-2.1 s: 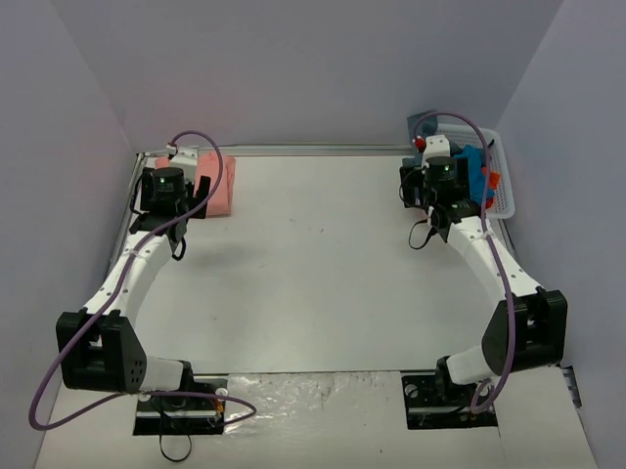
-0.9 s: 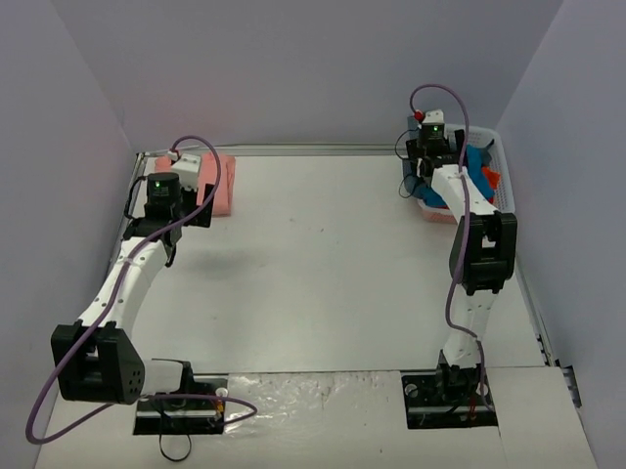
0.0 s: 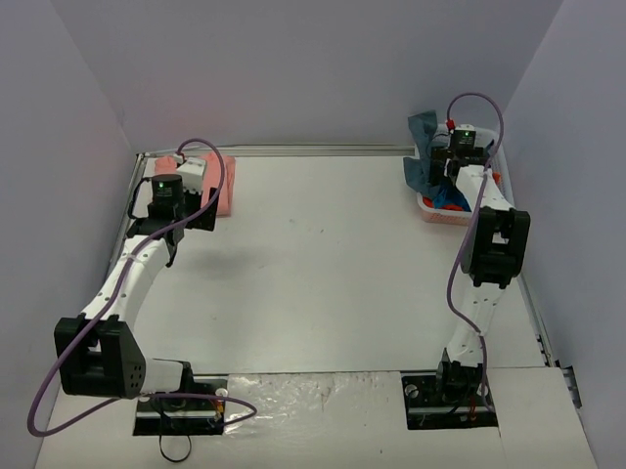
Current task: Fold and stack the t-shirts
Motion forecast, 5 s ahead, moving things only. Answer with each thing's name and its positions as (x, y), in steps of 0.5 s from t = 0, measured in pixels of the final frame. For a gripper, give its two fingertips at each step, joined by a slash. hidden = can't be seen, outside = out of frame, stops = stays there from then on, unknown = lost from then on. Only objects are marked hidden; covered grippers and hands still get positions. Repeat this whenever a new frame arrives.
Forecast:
teal t-shirt: (457, 179) (457, 179) (457, 182) (457, 182) (458, 184) (459, 178) (461, 166) (392, 180) (353, 249) stops
robot's left gripper: (172, 209)/(206, 215) (173, 209)/(207, 215) (175, 210)/(208, 217) (176, 212)/(210, 218) (179, 212)/(212, 219) (180, 211)/(212, 219) (179, 211)/(212, 219) (173, 211)/(207, 217) (169, 211)/(203, 218) (198, 218)/(229, 230) (250, 236)/(271, 258)
robot's right gripper: (441, 180)/(466, 181) (445, 167)/(469, 169) (445, 171)/(465, 173) (454, 174)/(455, 174) (462, 174)/(463, 174) (474, 167)/(475, 167) (484, 130)/(486, 130) (384, 138)/(385, 138) (328, 236)/(348, 211) (362, 248)/(386, 226) (377, 248)/(402, 231)

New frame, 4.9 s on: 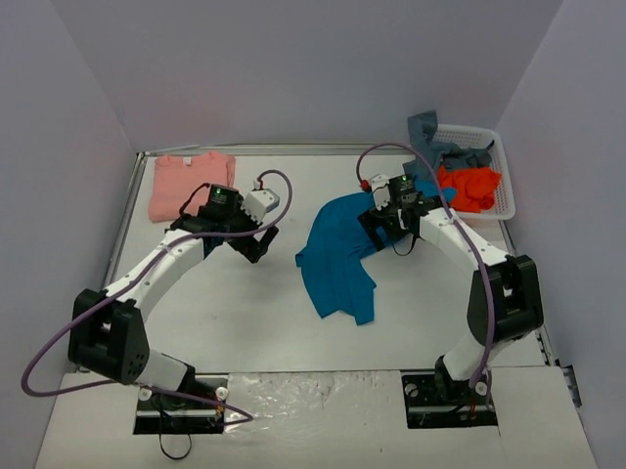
teal t-shirt: (353, 249) (353, 249) (353, 249) (353, 249) (353, 249) (343, 234) (330, 229) (313, 230) (301, 232) (295, 232) (292, 233)
robot's left gripper: (240, 231)/(263, 252) (285, 254)/(300, 283) (311, 275)/(319, 307) (315, 283)/(321, 311) (320, 303)/(320, 303) (293, 259)/(293, 259) (241, 219)/(241, 219) (210, 204)/(210, 204) (187, 194)/(187, 194) stops
robot's right gripper: (376, 245)/(402, 228) (385, 245)/(412, 231) (391, 245)/(419, 231) (393, 249)/(420, 235) (394, 250)/(421, 236) (395, 251)/(422, 237) (393, 249)/(420, 235) (390, 223)/(420, 209) (391, 221)/(420, 208) (382, 230)/(406, 217) (385, 241)/(395, 234)

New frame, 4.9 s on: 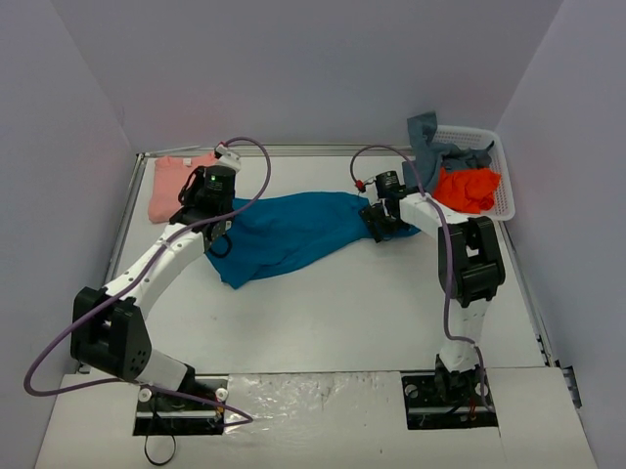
teal t-shirt: (292, 233) (292, 233) (295, 233) (299, 237) (300, 242) stops
robot's left gripper: (185, 195)/(185, 195) (185, 195)/(185, 195) (180, 189)/(180, 189) (174, 171)/(174, 171) (185, 168)/(204, 184) (204, 193)/(228, 215) (232, 269)/(243, 292) (221, 231)/(233, 241) (201, 186)/(201, 186) (190, 192)/(190, 192) (193, 203)/(193, 203)
robot's right gripper: (381, 240)/(397, 231) (390, 239)/(390, 239) (399, 218)/(399, 218) (407, 226)/(407, 226) (410, 233)/(410, 233) (409, 238)/(409, 238) (404, 245)/(404, 245) (403, 249)/(403, 249) (402, 252)/(402, 252) (401, 258)/(401, 258) (402, 261)/(402, 261)

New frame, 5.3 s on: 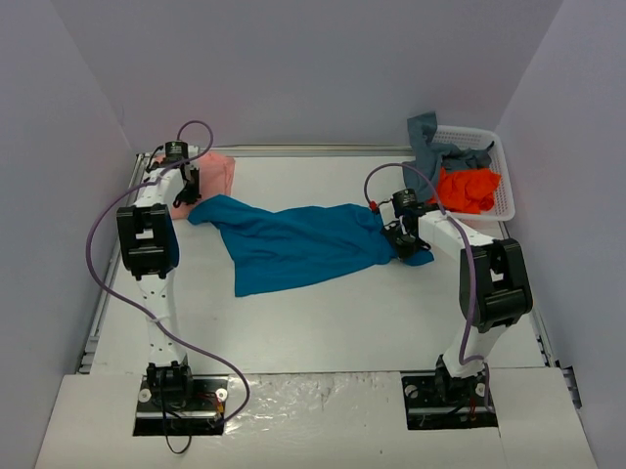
folded pink t-shirt: (192, 187) (184, 185) (178, 183) (171, 181) (166, 182) stops
robot's left gripper: (191, 202)/(191, 202) (170, 202)/(170, 202) (170, 197)/(170, 197) (166, 194)/(166, 194) (159, 192)/(159, 192) (155, 194)/(169, 190) (175, 185)/(175, 185) (179, 197)/(179, 197) (183, 190)/(183, 190) (183, 184)/(184, 184) (182, 180)/(199, 184)

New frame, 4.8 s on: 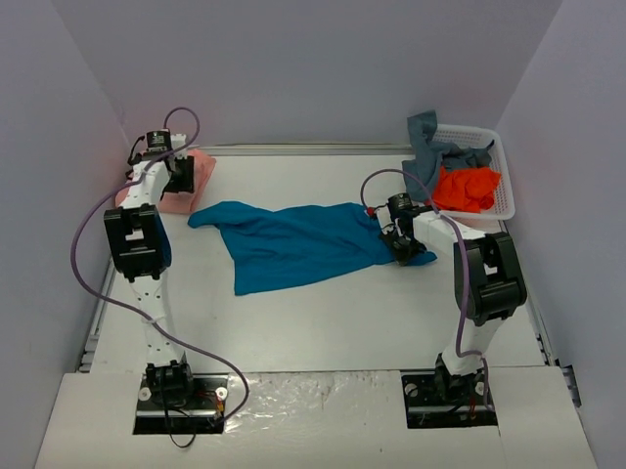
robot's left gripper: (180, 192)/(191, 191) (219, 211)/(234, 224) (233, 261)/(243, 277) (239, 273)/(248, 291) (240, 284)/(244, 293) (246, 287)/(246, 287) (235, 273)/(235, 273) (211, 256)/(211, 256) stops
robot's right gripper: (403, 267)/(403, 267) (400, 268)/(400, 268) (399, 268)/(399, 268) (400, 268)/(400, 268) (401, 268)/(401, 268) (401, 268)/(401, 268) (401, 256)/(409, 251) (404, 266)/(413, 260) (407, 279)/(415, 271) (406, 295)/(412, 288) (410, 292)/(410, 292)

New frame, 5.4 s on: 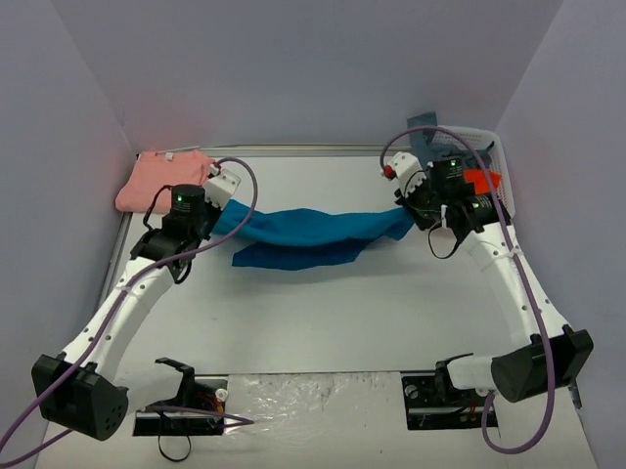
teal t-shirt: (308, 234) (312, 221) (320, 222) (321, 234) (311, 213) (329, 174) (328, 199) (321, 216) stops
robot's left gripper: (198, 213)/(198, 213) (185, 177)/(185, 177) (162, 174)/(162, 174) (167, 168)/(167, 168) (204, 169)/(204, 169) (156, 118)/(156, 118) (187, 256)/(200, 273) (204, 228)/(215, 242) (235, 241)/(235, 241) (242, 249)/(242, 249) (236, 257)/(236, 257)
robot's right gripper: (409, 212)/(409, 212) (409, 174)/(409, 174) (453, 158)/(453, 158) (462, 149)/(462, 149) (409, 155)/(409, 155) (472, 90)/(472, 90) (435, 231)/(455, 215) (409, 219)/(423, 206) (390, 230)/(390, 230) (391, 255)/(391, 255) (387, 268)/(387, 268)

